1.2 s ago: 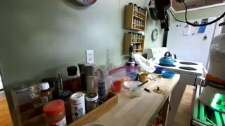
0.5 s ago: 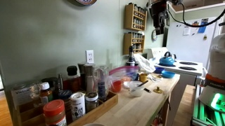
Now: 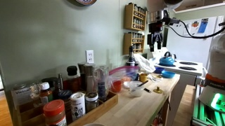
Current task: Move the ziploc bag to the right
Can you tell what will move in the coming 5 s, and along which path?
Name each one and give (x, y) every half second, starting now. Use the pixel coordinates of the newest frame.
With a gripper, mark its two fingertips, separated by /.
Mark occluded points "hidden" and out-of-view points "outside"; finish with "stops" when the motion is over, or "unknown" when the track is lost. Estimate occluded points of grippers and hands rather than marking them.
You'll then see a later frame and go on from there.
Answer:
clear ziploc bag with red cup inside: (123, 78) (123, 78) (123, 78) (122, 78) (122, 78) (120, 77) (116, 61) (116, 57) (120, 56) (122, 54) (123, 55)
gripper: (159, 49)/(152, 52) (151, 51)/(143, 51) (136, 59)/(129, 58) (133, 68)/(129, 70) (129, 69)/(127, 69) (127, 68)/(127, 68) (119, 48)/(119, 47) (120, 41)/(119, 41) (120, 39)/(120, 39) (124, 38)/(124, 38) (124, 38)/(123, 37)

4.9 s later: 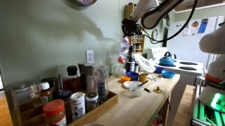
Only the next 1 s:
clear ziploc bag with red cup inside: (124, 52) (119, 62) (117, 64)
gripper: (124, 38)/(124, 37) (125, 37)/(120, 34) (124, 36)/(115, 29)

